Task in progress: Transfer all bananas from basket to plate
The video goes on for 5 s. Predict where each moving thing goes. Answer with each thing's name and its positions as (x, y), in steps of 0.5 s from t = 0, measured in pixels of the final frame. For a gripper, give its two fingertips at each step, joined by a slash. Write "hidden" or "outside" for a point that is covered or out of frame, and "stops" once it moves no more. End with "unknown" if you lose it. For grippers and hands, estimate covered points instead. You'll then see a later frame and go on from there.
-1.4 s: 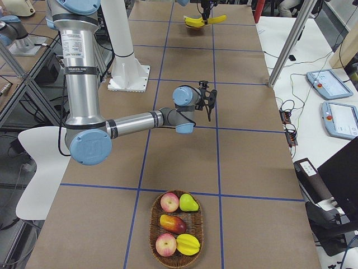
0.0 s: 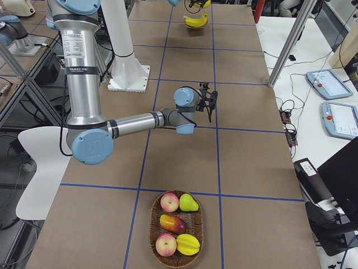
yellow banana: (202, 4) (201, 8) (199, 13) (198, 15) stops
robot's left gripper: outside/(190, 3) (192, 4)/(189, 7) (191, 6)/(188, 9) (190, 7)/(188, 10) (192, 7)/(187, 15) (196, 7)/(190, 15) (202, 5)/(197, 13) (208, 2)/(206, 8) outside/(212, 5) stops
robot's right gripper: (208, 89)/(205, 105) (208, 89)/(205, 105) (208, 89)/(205, 105) (208, 89)/(205, 104) (210, 89)/(206, 104) (214, 99)/(212, 116) (219, 114)/(218, 131) (216, 132)/(217, 150) (215, 148)/(219, 165) (215, 150)/(220, 168) (217, 147)/(222, 165)

